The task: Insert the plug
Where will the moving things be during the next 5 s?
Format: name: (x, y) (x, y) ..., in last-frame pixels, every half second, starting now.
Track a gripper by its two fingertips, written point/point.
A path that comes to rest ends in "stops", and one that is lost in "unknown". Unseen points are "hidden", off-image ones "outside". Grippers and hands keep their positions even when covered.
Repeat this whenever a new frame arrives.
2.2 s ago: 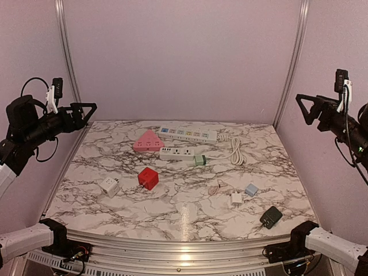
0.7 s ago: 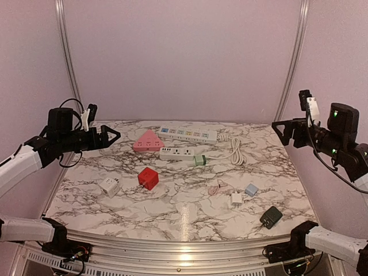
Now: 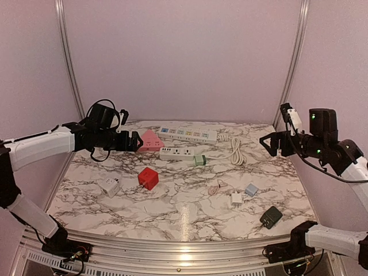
short white power strip: (177, 154) (177, 154) (177, 154) (177, 154) (177, 158) (178, 163) (178, 166) (178, 168) (179, 167) (185, 159) (191, 151)
robot's left gripper: (122, 143)/(142, 143) (139, 134)/(159, 136) (160, 131)/(178, 131) (172, 144)/(188, 142) (175, 146)/(191, 144) (176, 156)/(191, 155) (176, 161)/(191, 162) (176, 164)/(190, 169) (175, 164)/(189, 171) (177, 166)/(184, 170) (179, 163)/(187, 167)
robot's right gripper: (260, 140)/(279, 136) (261, 142)/(279, 138) (263, 141)/(281, 138) (263, 145)/(280, 142) (263, 147)/(280, 143) (261, 148)/(278, 145) (262, 148)/(278, 144) (260, 151)/(277, 148) stops

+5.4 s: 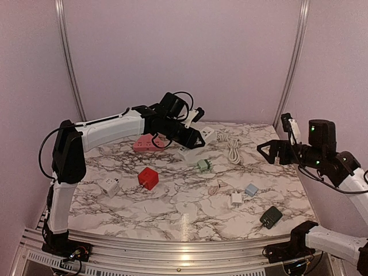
short white power strip: (197, 144) (195, 149) (194, 154) (192, 159) (191, 160) (195, 169) (205, 200) (212, 222) (210, 225) (206, 227) (202, 226)
coiled white power cord: (233, 151) (233, 151) (232, 151) (232, 151) (235, 144) (253, 141) (275, 169) (284, 198) (284, 204) (280, 208) (271, 209)
dark green cube adapter: (271, 217) (271, 217) (271, 217) (271, 217) (271, 217) (271, 217) (271, 217) (271, 217) (271, 217) (270, 217) (264, 213)
robot's left gripper: (194, 141)/(202, 145) (192, 151)/(200, 155) (192, 153)/(200, 157) (190, 156)/(198, 160) (189, 161)/(197, 165) (191, 165)/(198, 171) (209, 200)/(214, 210) (212, 219)/(216, 229) (211, 223)/(216, 232) (206, 224)/(212, 233) (202, 226)/(208, 235)
robot's right gripper: (257, 148)/(274, 147) (240, 151)/(254, 156) (236, 156)/(246, 161) (232, 153)/(235, 155) (233, 153)/(234, 153) (256, 135)/(257, 135) (280, 176)/(281, 177) (290, 195)/(290, 196) (289, 199)/(290, 200) (284, 202)/(286, 202) (274, 204)/(275, 205)

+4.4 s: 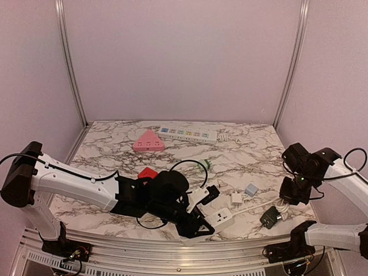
short white power strip: (207, 226) (204, 229) (197, 219) (183, 205) (180, 215) (182, 219) stops
coiled white power cord: (282, 206) (277, 211) (256, 201) (252, 184) (251, 205) (250, 210) (252, 206) stops
white charger plug: (236, 199) (236, 199) (234, 197) (225, 190) stops
thin pink charger cable: (216, 189) (216, 189) (214, 187) (204, 183) stops
dark green cube adapter: (271, 217) (269, 217) (248, 200) (238, 190) (236, 188) stops
light blue charger: (251, 190) (251, 190) (251, 189) (248, 184) (247, 182) (247, 182) (247, 182) (247, 182) (247, 182) hidden hidden
robot's left gripper: (207, 223)/(212, 232) (204, 225)/(210, 234) (195, 214)/(202, 223) (178, 198)/(184, 207) (180, 212)/(183, 223) (184, 215)/(186, 226) (185, 216)/(185, 228) (173, 194)/(177, 219) (140, 147)/(160, 163) (133, 154)/(155, 164) (148, 161)/(169, 169)
robot's right gripper: (286, 201)/(287, 201) (278, 206)/(279, 207) (259, 197)/(260, 198) (252, 179)/(253, 180) (257, 210)/(258, 211) (252, 207)/(264, 215) (251, 185)/(266, 193) (245, 166)/(269, 172) (242, 153)/(267, 151) (243, 159)/(267, 155) (241, 167)/(264, 163)

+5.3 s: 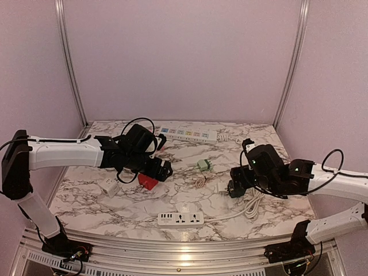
white charger plug: (223, 188) (223, 188) (223, 188) (223, 189) (224, 191) (223, 192) (220, 186) (214, 181) (206, 181) (200, 182) (198, 184)
thin pink charger cable: (202, 182) (202, 182) (202, 182) (202, 182) (203, 182) (201, 182) (202, 178) (199, 171) (193, 165) (188, 164) (184, 165)
dark green cube adapter: (236, 188) (236, 188) (236, 188) (243, 194) stops
robot's left gripper: (151, 165)/(171, 173) (148, 168)/(168, 175) (144, 173)/(164, 181) (143, 174)/(163, 182) (144, 175)/(163, 183) (143, 178)/(163, 186) (146, 179)/(166, 188) (170, 177)/(187, 186) (187, 178)/(201, 185) (192, 180)/(202, 185) (198, 183)/(201, 185)
robot's right gripper: (231, 173)/(255, 167) (204, 161)/(226, 158) (201, 173)/(220, 174) (212, 184)/(232, 185) (218, 183)/(231, 183) (219, 184)/(223, 184) (218, 182)/(218, 182) (213, 164)/(213, 164) (204, 167)/(204, 167) (200, 166)/(200, 166) (199, 166)/(202, 166)

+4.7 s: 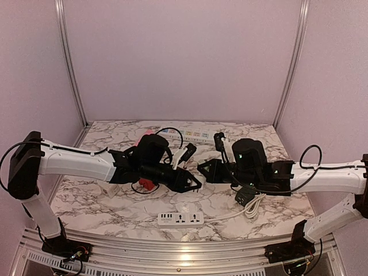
white charger plug: (198, 182) (196, 185) (188, 184) (188, 191) (186, 192) (186, 194) (186, 195) (186, 196) (186, 198) (189, 195) (187, 199)
thin pink charger cable: (186, 164) (182, 165) (177, 164) (178, 168) (177, 168) (176, 169) (176, 170) (176, 169) (177, 168) (176, 178) (175, 188)
robot's left gripper: (195, 183)/(200, 186) (193, 188)/(196, 190) (188, 185)/(189, 189) (188, 192)/(189, 196) (188, 192)/(188, 197) (187, 194)/(187, 198) (187, 194)/(187, 199) (187, 194)/(187, 199) (181, 183)/(184, 202) (148, 169)/(154, 190) (138, 165)/(150, 182)
robot's right gripper: (199, 168)/(199, 168) (196, 161)/(209, 159) (200, 172)/(205, 163) (188, 185)/(190, 179) (188, 188)/(189, 183) (188, 190)/(188, 186) (187, 194)/(186, 187) (186, 193)/(186, 189) (186, 196)/(186, 192) (189, 195)/(190, 190) (186, 200)/(186, 194)

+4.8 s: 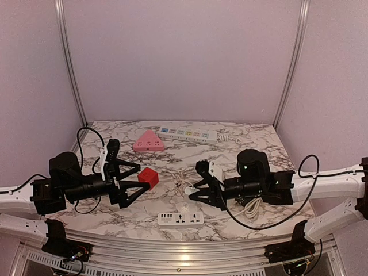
white charger plug: (190, 195) (185, 203) (181, 212) (181, 217) stops
thin pink charger cable: (179, 182) (171, 196) (166, 207) stops
robot's left gripper: (140, 167)/(149, 186) (136, 164)/(149, 179) (136, 164)/(150, 180) (139, 167)/(153, 182) (142, 167)/(157, 182) (144, 167)/(159, 182) (143, 166)/(158, 181) (145, 168)/(160, 182) (145, 168)/(160, 182) (143, 165)/(158, 180) (140, 165)/(155, 179)
robot's right gripper: (190, 197)/(190, 191) (184, 205)/(184, 200) (181, 215)/(180, 210) (180, 219)/(179, 214) (180, 219)/(179, 214) (181, 220)/(180, 215) (180, 218)/(179, 213) (179, 219)/(179, 214) (180, 219)/(180, 214) (184, 223)/(185, 215) (186, 223)/(188, 207)

